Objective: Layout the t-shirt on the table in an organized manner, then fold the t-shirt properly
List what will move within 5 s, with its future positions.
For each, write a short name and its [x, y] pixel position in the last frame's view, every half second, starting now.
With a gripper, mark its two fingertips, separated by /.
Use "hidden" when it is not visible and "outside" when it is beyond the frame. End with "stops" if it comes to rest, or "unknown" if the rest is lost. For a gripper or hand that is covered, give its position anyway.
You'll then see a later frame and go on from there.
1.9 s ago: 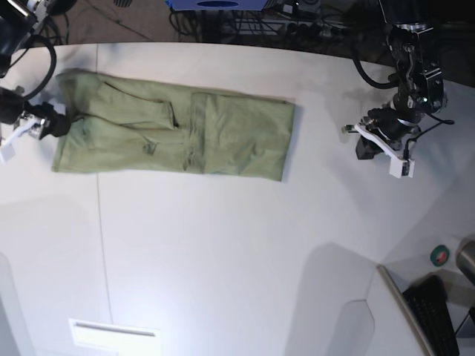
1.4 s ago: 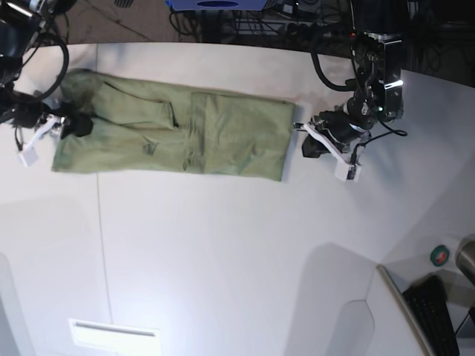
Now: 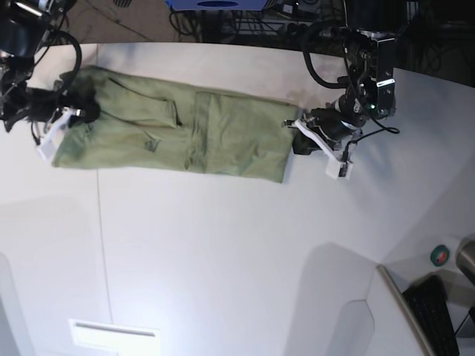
green t-shirt: [174, 127] [163, 136] [174, 139] [175, 136] [176, 133] [177, 130] [178, 126] [179, 124] stops
robot's left gripper: [297, 152]/[297, 152] [276, 150]/[276, 150] [247, 156]/[247, 156] [233, 156]/[233, 156] [233, 152]/[233, 152] [233, 148]/[233, 148] [289, 159]/[289, 159] [382, 128]/[382, 128] [385, 134]/[385, 134] [386, 129]/[386, 129] [385, 130]/[385, 130]
robot's right gripper: [95, 120]/[91, 118] [82, 141]/[79, 140] [128, 158]/[125, 158] [182, 150]/[178, 150] [195, 148]/[191, 148] [214, 143]/[210, 144] [208, 145]/[204, 146] [229, 135]/[198, 134] [264, 121]/[230, 129] [177, 134]/[176, 134] [149, 127]/[149, 126]

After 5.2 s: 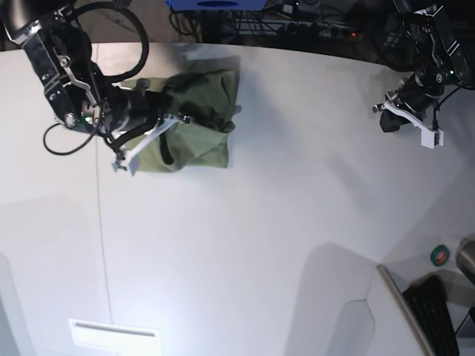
green t-shirt: [180, 122] [184, 122] [186, 122] [187, 122] [189, 121] [189, 121] [189, 121] [195, 127] [205, 136] [211, 136] [196, 133]
robot's left gripper: [385, 130]/[385, 130] [385, 129]/[385, 129] [385, 129]/[385, 129] [383, 130]/[383, 130] [382, 134]/[382, 134] [288, 146]/[250, 138] [252, 144]/[219, 149] [224, 141]/[208, 144] [220, 176]/[217, 173] [199, 174]/[200, 171] [166, 150]/[168, 146]
robot's right gripper: [160, 121]/[159, 121] [200, 161]/[199, 161] [197, 165]/[196, 165] [201, 100]/[200, 100] [214, 109]/[213, 109] [121, 158]/[121, 158] [115, 153]/[114, 153] [84, 162]/[83, 162] [27, 150]/[26, 150] [43, 123]/[42, 123] [49, 113]/[49, 113]

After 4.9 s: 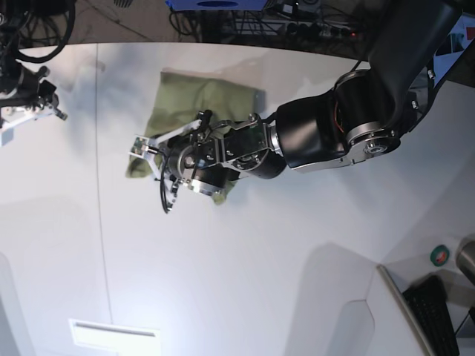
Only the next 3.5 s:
robot's left gripper: [168, 157]/[170, 153] [172, 155]/[173, 151] [167, 157]/[168, 153] [162, 184]/[173, 144] [149, 217]/[159, 173] [236, 175]/[236, 175] outside outside
robot's right gripper: [49, 114]/[48, 113] [49, 115]/[49, 114] [49, 115]/[49, 114] [48, 114]/[48, 114] [48, 115]/[48, 115] [4, 81]/[4, 80] outside outside

